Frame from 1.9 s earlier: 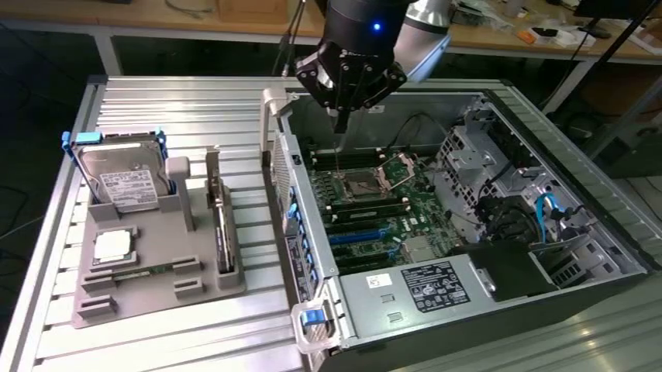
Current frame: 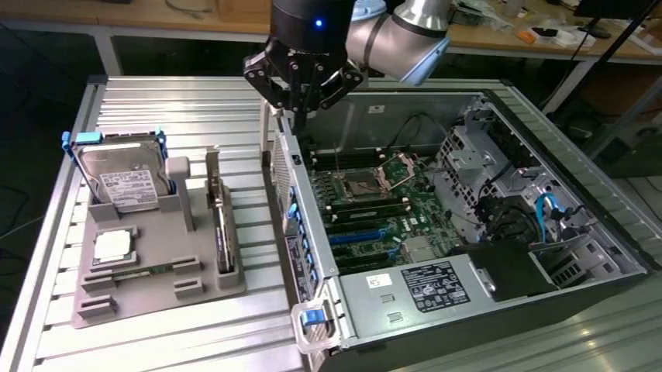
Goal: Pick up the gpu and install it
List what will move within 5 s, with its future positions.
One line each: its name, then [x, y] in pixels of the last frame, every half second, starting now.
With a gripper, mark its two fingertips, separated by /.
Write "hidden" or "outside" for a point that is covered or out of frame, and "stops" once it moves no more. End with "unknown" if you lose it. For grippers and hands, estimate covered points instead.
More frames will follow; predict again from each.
gripper: [299, 130]/[299, 130] [288, 130]/[288, 130] [279, 131]/[278, 131] [267, 131]/[267, 131] [255, 132]/[254, 132] [243, 132]/[243, 132] [228, 133]/[227, 133] [215, 134]/[214, 134] [202, 134]/[201, 134] stops

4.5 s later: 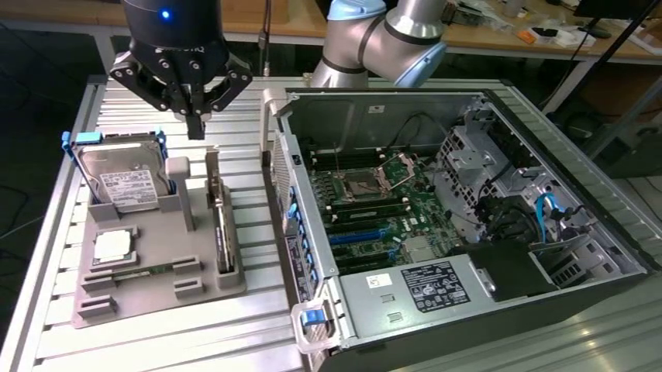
gripper: [199, 134]/[198, 134] [199, 134]/[198, 134] [208, 134]/[189, 135] [215, 135]/[179, 135] [220, 134]/[173, 135] [219, 133]/[172, 137] [220, 136]/[173, 141] [220, 142]/[173, 147] [221, 149]/[175, 154] [222, 157]/[176, 162] [223, 166]/[178, 171]

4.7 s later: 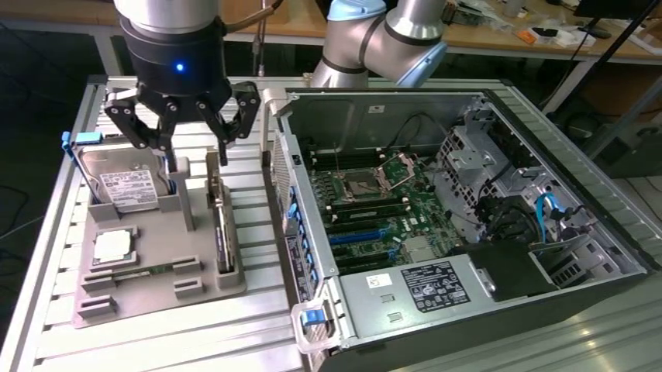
gripper: [222, 160]/[177, 165] [226, 168]/[181, 174] [232, 176]/[189, 182] [235, 182]/[192, 188] [238, 189]/[196, 196] [240, 196]/[199, 202] [242, 202]/[201, 209] [244, 208]/[204, 215] [244, 212]/[205, 219] stops

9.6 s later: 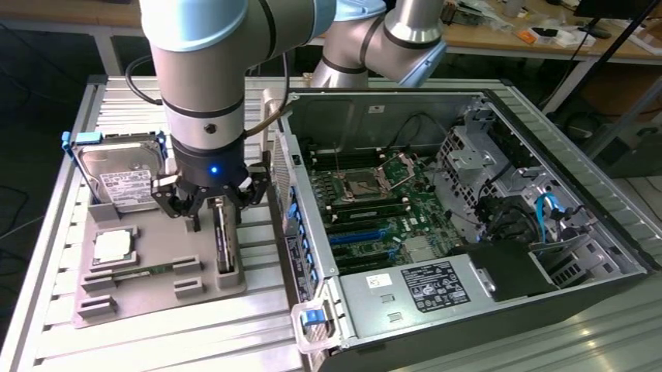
graphics card: [220, 225] [220, 225] [221, 225] [221, 225] [221, 225] [221, 221] [220, 218] [219, 214] [217, 207] [216, 197] [215, 186]
gripper: [237, 219]/[201, 225] [234, 219]/[204, 225] [228, 220]/[211, 223] [226, 219]/[213, 221] [226, 219]/[213, 221] [225, 216]/[213, 219] [225, 211]/[212, 214] [224, 205]/[211, 207] [223, 198]/[210, 200] [222, 190]/[209, 192] [221, 177]/[207, 179]

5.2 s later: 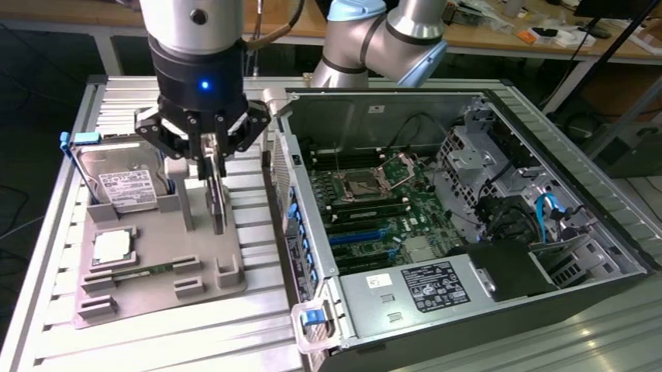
graphics card: [214, 182] [213, 168] [211, 155] [210, 141] [210, 130] [214, 121] [225, 124] [230, 126] [231, 124] [233, 121] [245, 121]
gripper: [220, 171]/[206, 173] [219, 158]/[204, 160] [218, 144]/[201, 146] [216, 129]/[199, 130] [214, 112]/[196, 113] [218, 108]/[200, 109] [230, 110]/[213, 112] [234, 115]/[217, 116] [236, 113]/[218, 114] [237, 110]/[220, 111] [248, 109]/[231, 110]

